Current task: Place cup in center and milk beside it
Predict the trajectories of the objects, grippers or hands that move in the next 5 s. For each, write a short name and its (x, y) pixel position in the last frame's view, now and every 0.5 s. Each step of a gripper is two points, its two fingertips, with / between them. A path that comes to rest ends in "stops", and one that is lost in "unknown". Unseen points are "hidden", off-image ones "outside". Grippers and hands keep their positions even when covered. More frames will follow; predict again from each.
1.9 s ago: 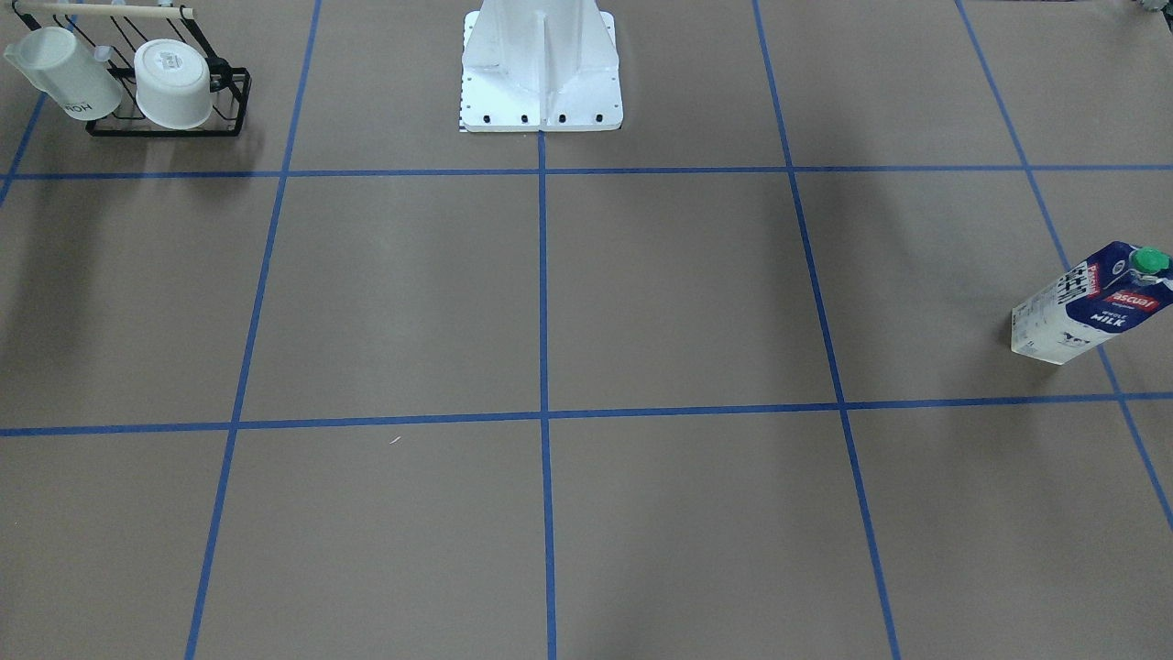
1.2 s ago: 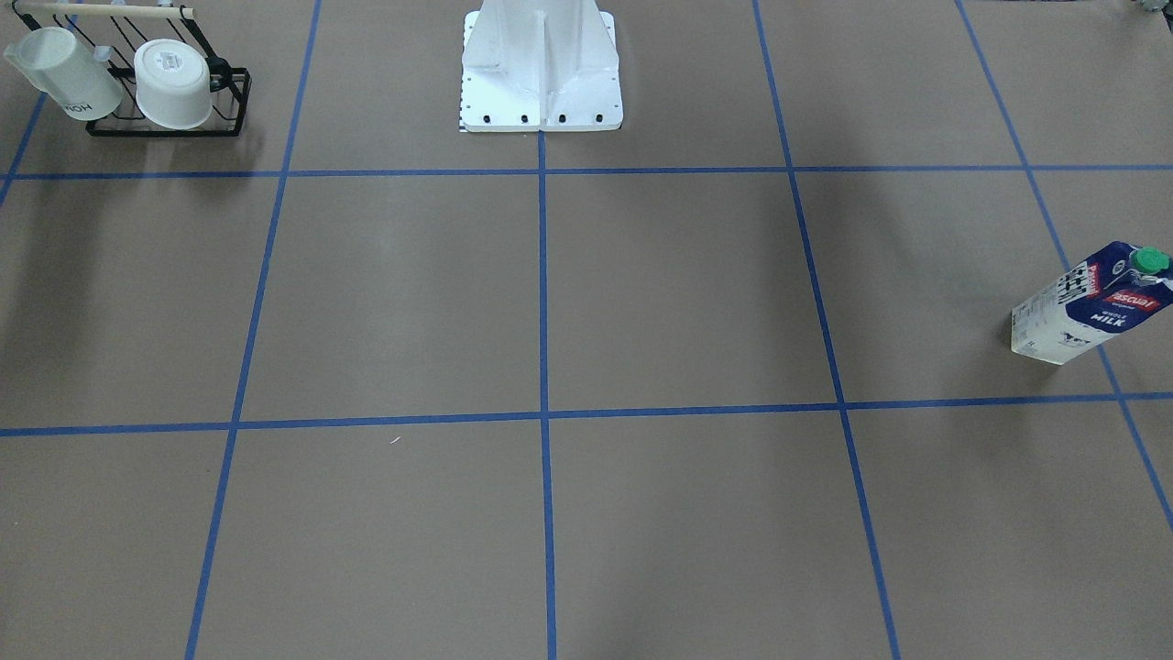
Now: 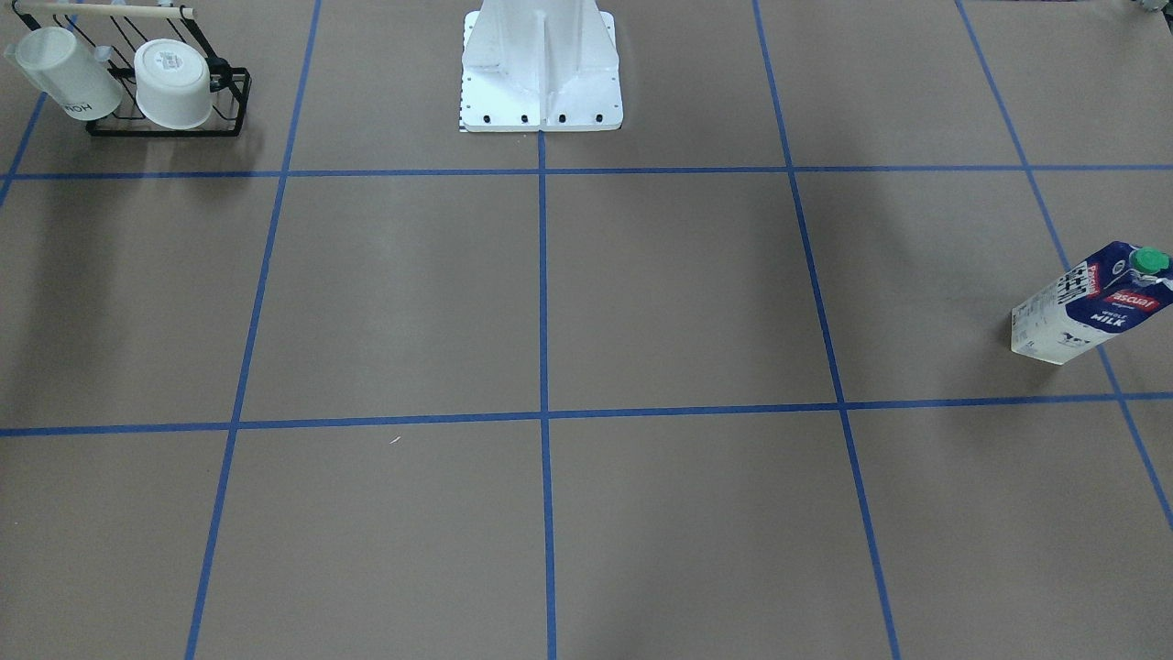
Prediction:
white mug with grey interior: hidden hidden hidden hidden hidden hidden hidden hidden hidden (53, 379) (222, 381)
robot's right gripper: outside outside outside outside outside outside outside outside outside (21, 339)/(18, 341) (323, 346)/(320, 347)

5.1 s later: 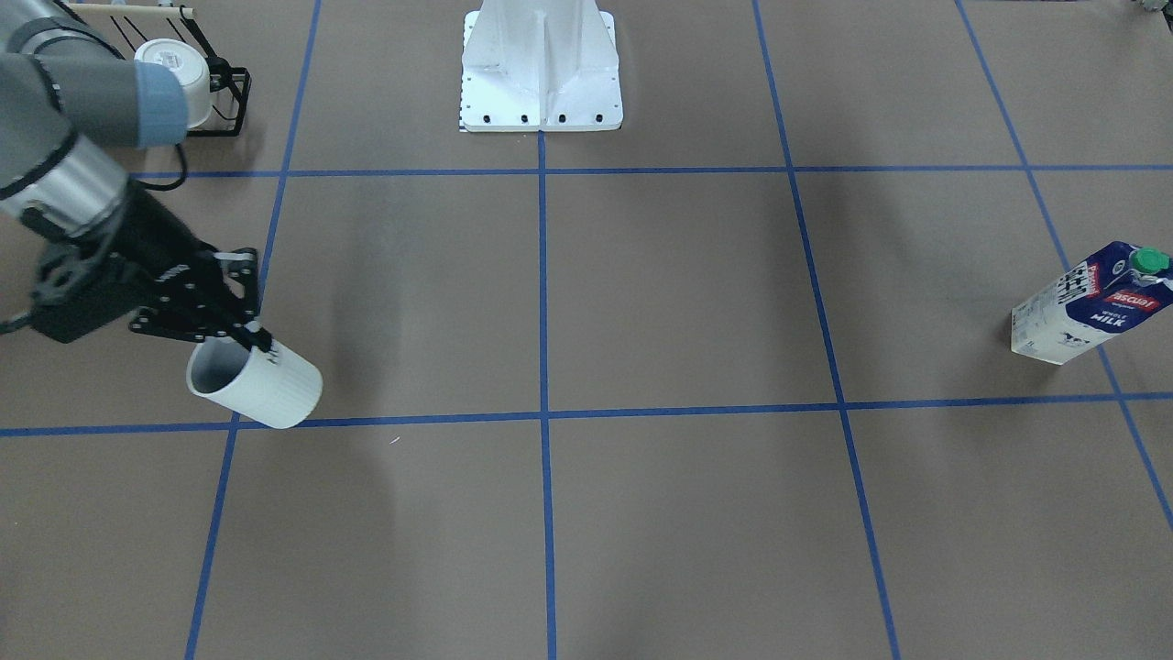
white mug with grey interior: (255, 381) (379, 325) (496, 273) (515, 273) (533, 273) (541, 274) stops
robot's right gripper: (361, 341)/(358, 342) (482, 279)/(479, 280) (551, 252)/(548, 252) (564, 251)/(561, 251) (566, 262)/(563, 262) (571, 266)/(560, 266) (614, 256)/(549, 260) (551, 310)/(467, 317) (253, 389)/(155, 413) outside outside

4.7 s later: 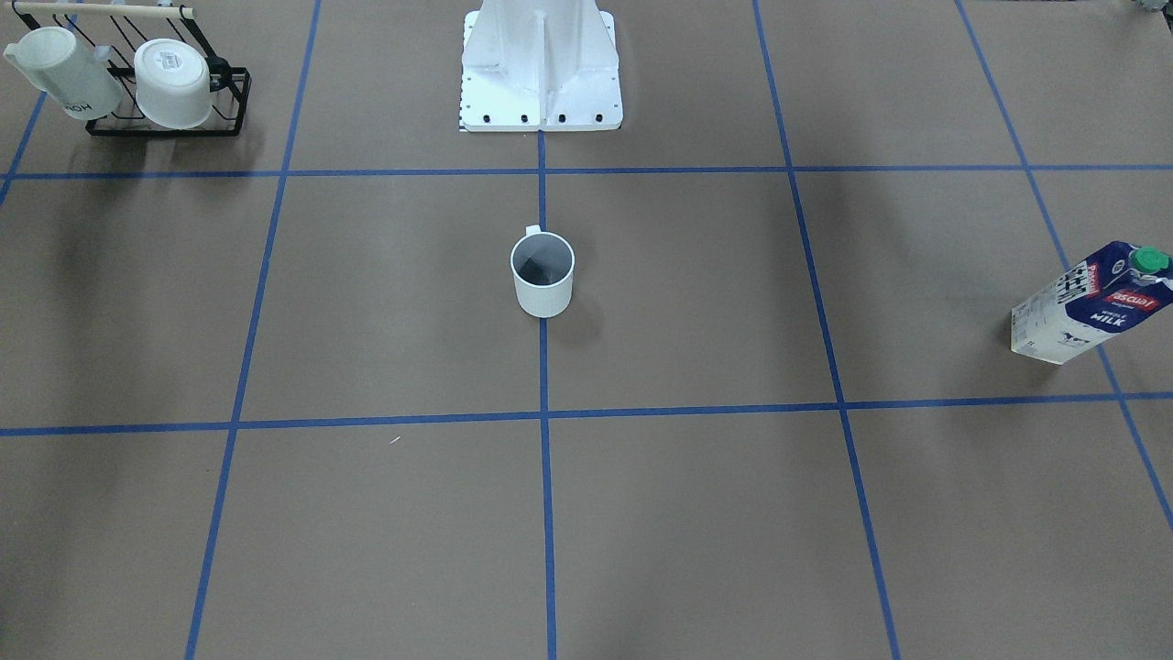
blue and white milk carton: (1091, 304) (1091, 304) (1091, 304) (1091, 304) (1091, 304) (1091, 304) (1091, 304) (1091, 304) (1090, 304) (1068, 299) (1046, 294)
robot's left gripper: outside outside outside outside outside/(1158, 259) outside/(1123, 272) (1164, 299)/(1096, 274) (1161, 300)/(1093, 275) (1146, 303)/(1084, 280) (1123, 305)/(1079, 288) (1099, 288)/(1062, 272)

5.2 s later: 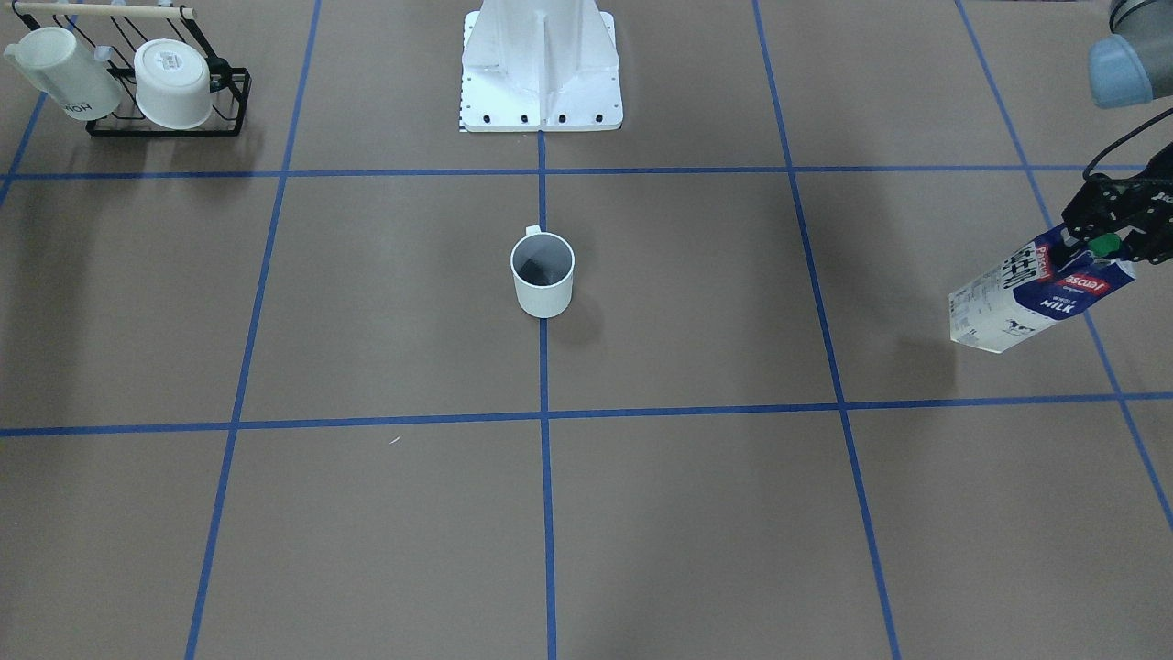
blue and white milk carton: (1036, 292) (972, 285) (838, 275) (696, 264) (613, 258) stops
robot's left gripper: (1082, 278)/(1046, 263) (930, 266)/(899, 257) (757, 251)/(722, 248) (647, 232)/(611, 233) (632, 234)/(593, 234) (655, 211)/(583, 209) (757, 215)/(677, 204) (1005, 260)/(920, 237) outside/(1148, 244) outside outside

